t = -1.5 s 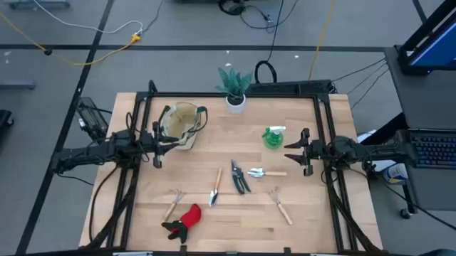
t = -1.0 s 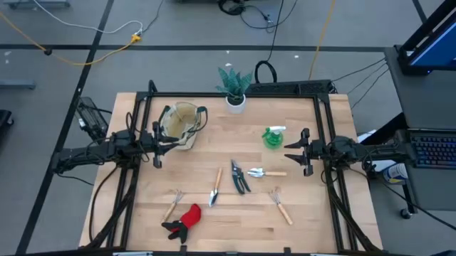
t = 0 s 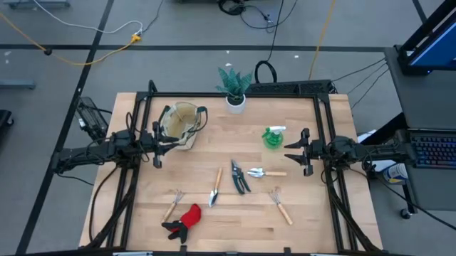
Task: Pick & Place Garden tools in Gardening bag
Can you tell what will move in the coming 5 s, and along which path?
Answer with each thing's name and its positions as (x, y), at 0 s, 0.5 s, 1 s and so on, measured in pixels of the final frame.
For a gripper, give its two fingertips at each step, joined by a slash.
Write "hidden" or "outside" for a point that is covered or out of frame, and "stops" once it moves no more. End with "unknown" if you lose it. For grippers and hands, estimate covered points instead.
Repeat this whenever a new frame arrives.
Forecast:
robot's left gripper: (179, 141)/(179, 144) (179, 141)/(179, 144) (179, 141)/(179, 144) (179, 141)/(179, 144) (179, 141)/(179, 144) (179, 141)/(179, 144) (176, 137)/(176, 141) (176, 134)/(176, 139) (179, 130)/(179, 140) (193, 124)/(196, 131) (196, 120)/(201, 125)
robot's right gripper: (283, 157)/(283, 150) (283, 157)/(283, 150) (284, 157)/(283, 150) (284, 157)/(283, 150) (284, 157)/(283, 150) (285, 154)/(284, 148) (286, 152)/(286, 145) (280, 149)/(280, 142) (275, 149)/(275, 138) stops

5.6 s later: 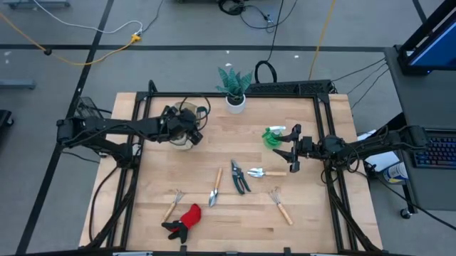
beige canvas gardening bag: (182, 125) (200, 130) (207, 140) (207, 144) (207, 144) (207, 144) (207, 144) (207, 144) (207, 144) (209, 142) (212, 139)
green spray bottle: (273, 137) (273, 137) (273, 137) (273, 137) (273, 137) (273, 137) (272, 137) (262, 135) (242, 132) (230, 130) (224, 131)
robot's left gripper: (195, 119)/(198, 123) (206, 142)/(206, 143) (208, 150)/(208, 151) (211, 147)/(210, 154) (206, 140)/(205, 150) (203, 138)/(203, 148) (203, 139)/(202, 149) (201, 140)/(201, 150) (201, 140)/(201, 149) (201, 138)/(202, 147) (194, 142)/(194, 151)
robot's right gripper: (273, 148)/(274, 138) (273, 148)/(274, 138) (272, 149)/(273, 139) (267, 144)/(269, 134) (279, 134)/(282, 124) (279, 132)/(281, 124) (277, 134)/(277, 128) (268, 131)/(268, 130) (256, 127)/(256, 125) (231, 132)/(231, 131) (230, 131)/(231, 129)

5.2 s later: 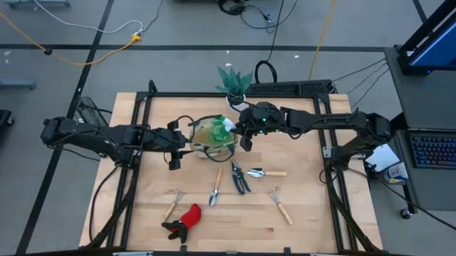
green spray bottle: (221, 131) (226, 129) (229, 127) (229, 127) (229, 127) (229, 127) (229, 129) (224, 132) stops
robot's left gripper: (193, 143)/(193, 151) (202, 141)/(202, 149) (203, 136)/(202, 145) (205, 137)/(203, 145) (206, 139)/(206, 139) (207, 145)/(207, 146) (208, 146)/(207, 147) (208, 146)/(207, 148) (208, 144)/(207, 151) (203, 156)/(201, 169) (198, 189)/(198, 200)
robot's right gripper: (231, 130)/(231, 128) (235, 128)/(236, 126) (238, 125)/(239, 123) (238, 125)/(238, 123) (238, 125)/(239, 123) (240, 127)/(241, 126) (240, 129)/(241, 124) (235, 125)/(237, 119) (235, 131)/(237, 121) stops

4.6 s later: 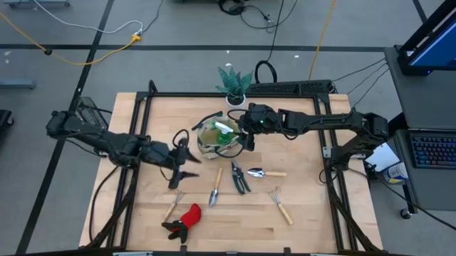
red and black glove: (183, 223) (183, 223) (183, 223) (184, 223) (185, 223) (194, 206) (209, 156) (217, 130) (214, 136) (211, 138) (210, 138)
robot's left gripper: (202, 165)/(199, 177) (197, 192)/(197, 203) (192, 208)/(194, 218) (192, 211)/(193, 221) (191, 213)/(192, 220) (202, 199)/(202, 200) (211, 149)/(211, 151) (216, 126)/(216, 126) (215, 132)/(216, 133) (211, 135)/(212, 137) (210, 136)/(211, 140)

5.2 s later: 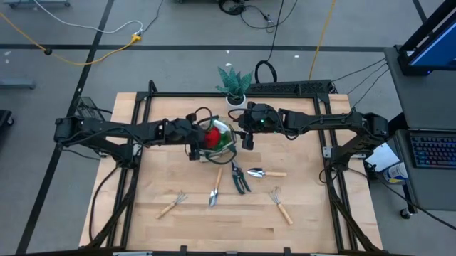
robot's left gripper: (210, 133)/(211, 140) (208, 126)/(209, 135) (206, 126)/(207, 132) (204, 129)/(205, 134) (204, 129)/(206, 133) (205, 126)/(207, 130) (207, 128)/(208, 133) (205, 124)/(207, 129) (206, 129)/(207, 134) (205, 140)/(206, 145) (194, 154)/(194, 159)
robot's right gripper: (232, 131)/(233, 121) (232, 131)/(233, 121) (232, 131)/(233, 121) (231, 129)/(232, 120) (227, 126)/(228, 116) (227, 126)/(228, 116) (232, 132)/(234, 123) (241, 135)/(243, 126) (253, 138)/(256, 129) (254, 145)/(256, 136) (259, 152)/(261, 143)

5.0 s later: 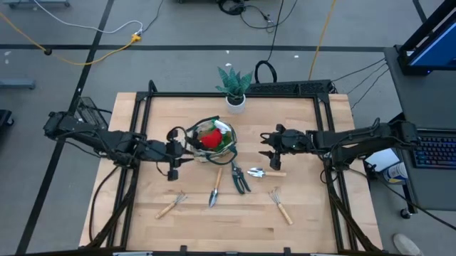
wide trowel with wooden handle: (266, 173) (266, 173) (266, 173) (266, 173) (263, 168) (252, 152) (242, 144) (234, 139) (225, 133) (222, 133) (219, 134)
robot's left gripper: (194, 154)/(194, 159) (193, 157)/(193, 162) (193, 154)/(193, 159) (194, 153)/(195, 158) (194, 153)/(195, 158) (197, 151)/(197, 156) (198, 144)/(198, 149) (198, 142)/(199, 148) (206, 149)/(206, 158) (207, 152)/(207, 158) (206, 148)/(207, 155)
robot's right gripper: (259, 152)/(261, 143) (272, 170)/(273, 162) (277, 178)/(277, 170) (278, 177)/(278, 171) (277, 172)/(277, 170) (263, 158)/(264, 155) (250, 151)/(250, 148) (239, 143)/(239, 140) (240, 134)/(240, 131) (241, 124)/(240, 122) (236, 120)/(235, 120)

